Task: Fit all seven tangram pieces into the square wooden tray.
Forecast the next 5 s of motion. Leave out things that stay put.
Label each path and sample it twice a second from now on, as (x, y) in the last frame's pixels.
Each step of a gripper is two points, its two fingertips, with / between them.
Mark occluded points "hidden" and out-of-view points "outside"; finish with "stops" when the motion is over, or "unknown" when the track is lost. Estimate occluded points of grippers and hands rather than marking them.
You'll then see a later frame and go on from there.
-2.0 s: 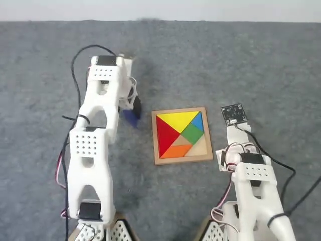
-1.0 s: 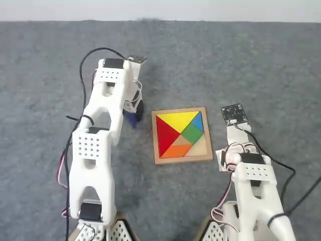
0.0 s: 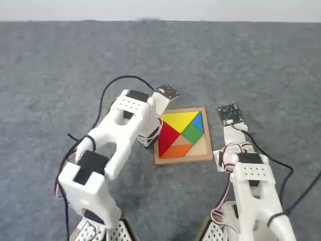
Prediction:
purple triangle tangram piece: hidden hidden hidden (147, 127) (146, 126) (144, 126) (135, 118) (133, 116) (133, 117) (129, 120) (125, 123)
left gripper: (134, 134)/(149, 144) (136, 128)/(152, 137) (137, 126)/(156, 135) (138, 124)/(158, 130) (136, 123)/(156, 127) (133, 123)/(152, 126) (124, 119)/(143, 121) (122, 112)/(141, 113) (124, 117)/(145, 118) (121, 121)/(139, 124) (116, 127)/(134, 131)

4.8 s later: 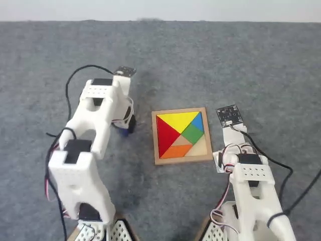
left gripper: (116, 127)/(132, 133) (116, 126)/(136, 128) (116, 125)/(141, 123) (117, 124)/(142, 121) (118, 123)/(141, 121) (119, 122)/(139, 121) (119, 123)/(140, 123) (120, 124)/(140, 124) (120, 125)/(140, 126) (122, 127)/(141, 119) (122, 126)/(140, 116)

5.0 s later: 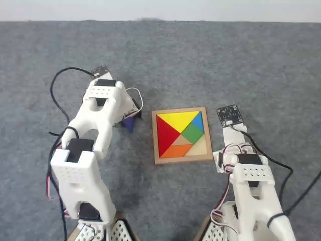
purple triangle tangram piece: (127, 118) (127, 118) (120, 125) (112, 133) (105, 140) (103, 140) (102, 140) (101, 140) hidden (96, 142) hidden
left gripper: (122, 126)/(140, 116) (118, 118)/(143, 102) (111, 123)/(135, 114) (104, 127)/(127, 126) (97, 131)/(119, 138) (97, 132)/(116, 141) (96, 134)/(114, 143) (94, 137)/(111, 147) (90, 144)/(110, 155) (93, 140)/(112, 150) (92, 131)/(109, 143)

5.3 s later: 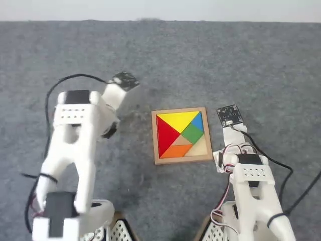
purple triangle tangram piece: hidden hidden hidden hidden (193, 143) hidden hidden (199, 148) stops
left gripper: (91, 127)/(107, 139) (164, 130)/(179, 141) (178, 132)/(193, 142) (185, 136)/(199, 147) (185, 136)/(200, 147) (188, 140)/(204, 153) (174, 128)/(192, 136) (160, 116)/(181, 119) (157, 101)/(171, 108) (126, 103)/(142, 106) (103, 130)/(117, 131)
right gripper: (221, 156)/(231, 155) (221, 156)/(231, 155) (221, 156)/(231, 155) (221, 156)/(231, 155) (221, 156)/(231, 155) (221, 156)/(231, 155) (221, 156)/(231, 155) (221, 156)/(231, 155) (222, 151)/(232, 149) (222, 155)/(231, 153) (227, 166)/(235, 163)

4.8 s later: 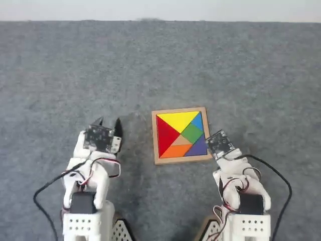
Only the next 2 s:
left gripper: (103, 117)/(119, 117) (103, 150)/(114, 152) stops
right gripper: (221, 165)/(229, 161) (236, 169)/(244, 167) (248, 166)/(255, 166) (245, 164)/(252, 164) (244, 164)/(251, 164)

